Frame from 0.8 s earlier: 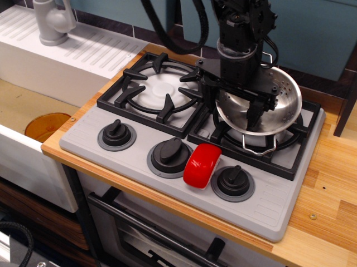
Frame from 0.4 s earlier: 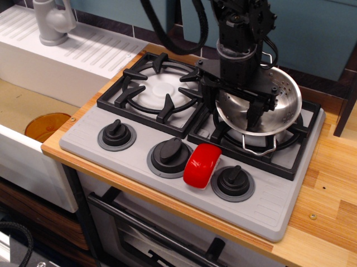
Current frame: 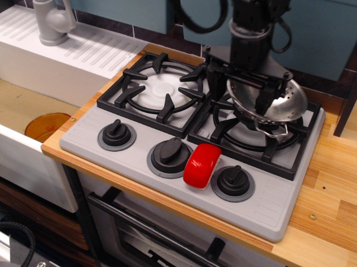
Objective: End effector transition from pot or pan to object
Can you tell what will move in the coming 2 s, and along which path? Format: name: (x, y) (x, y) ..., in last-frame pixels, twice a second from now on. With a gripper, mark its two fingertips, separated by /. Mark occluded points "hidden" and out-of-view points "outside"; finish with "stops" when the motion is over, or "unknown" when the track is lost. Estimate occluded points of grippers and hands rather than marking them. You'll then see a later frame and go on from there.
black robot gripper: (216, 100)/(261, 115) (224, 90)/(271, 109) (210, 92)/(262, 113) (197, 141)/(246, 163) (196, 161)/(238, 186)

